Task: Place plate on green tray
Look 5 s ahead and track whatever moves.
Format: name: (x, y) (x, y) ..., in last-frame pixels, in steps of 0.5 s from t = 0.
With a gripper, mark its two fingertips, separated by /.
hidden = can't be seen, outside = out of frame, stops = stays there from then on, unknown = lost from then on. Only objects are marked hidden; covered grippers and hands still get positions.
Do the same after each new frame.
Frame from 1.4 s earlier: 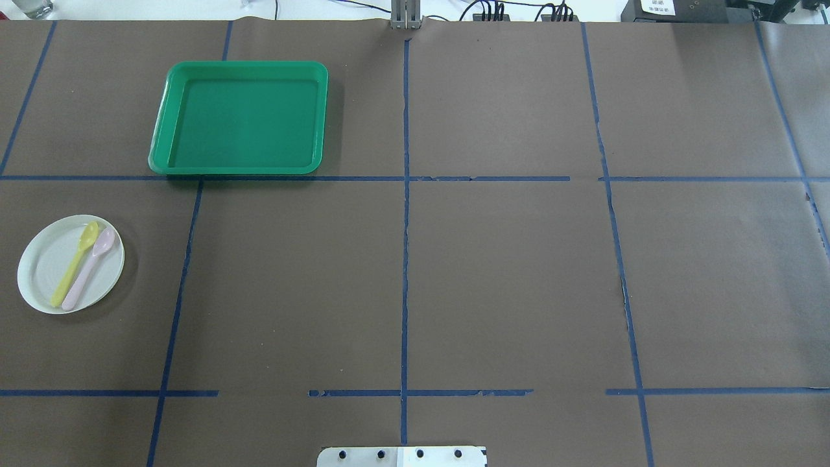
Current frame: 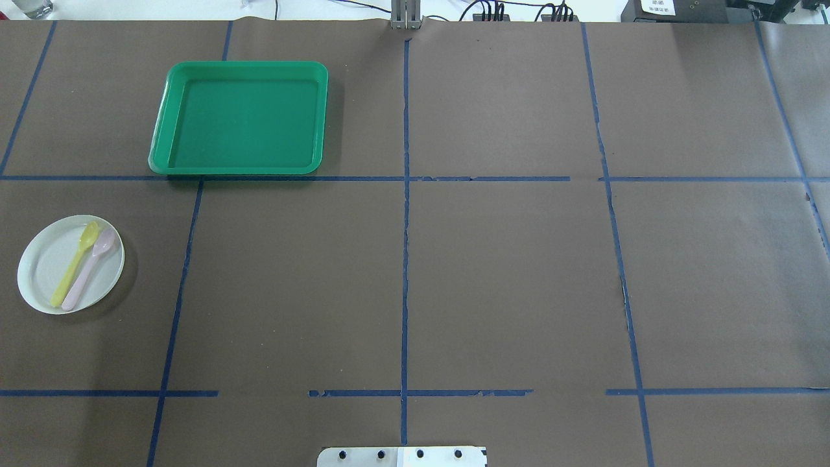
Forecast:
white plate with two spoons: (71, 265) (71, 265) (71, 265) (71, 265) (90, 260) (122, 241) (186, 184) (212, 144) (228, 116) (235, 111) (237, 112)
robot's left gripper: outside outside (3, 241)/(41, 243) (20, 254)/(52, 256) (38, 256)/(47, 257) (77, 242)/(78, 242) (144, 184)/(145, 184) (173, 151)/(174, 150) (184, 128)/(185, 128) (189, 117)/(191, 116) (166, 112)/(193, 98)

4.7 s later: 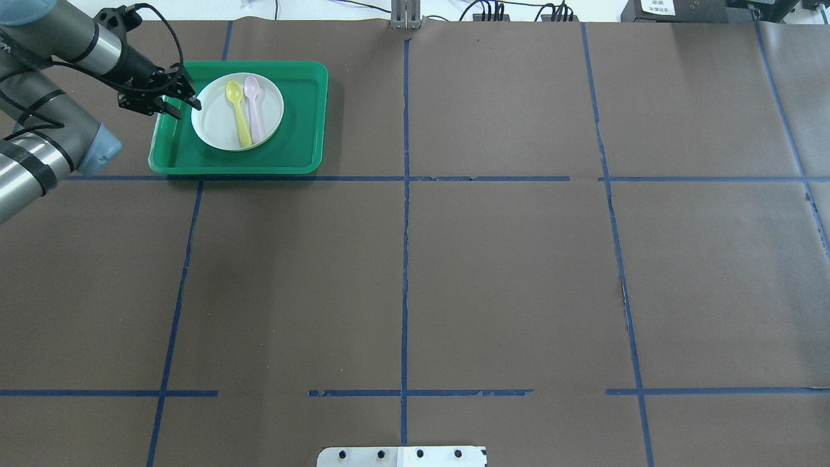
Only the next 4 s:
robot's left gripper: (185, 116)/(197, 111) (135, 110)/(163, 94) (9, 105)/(40, 99) outside outside outside outside outside outside

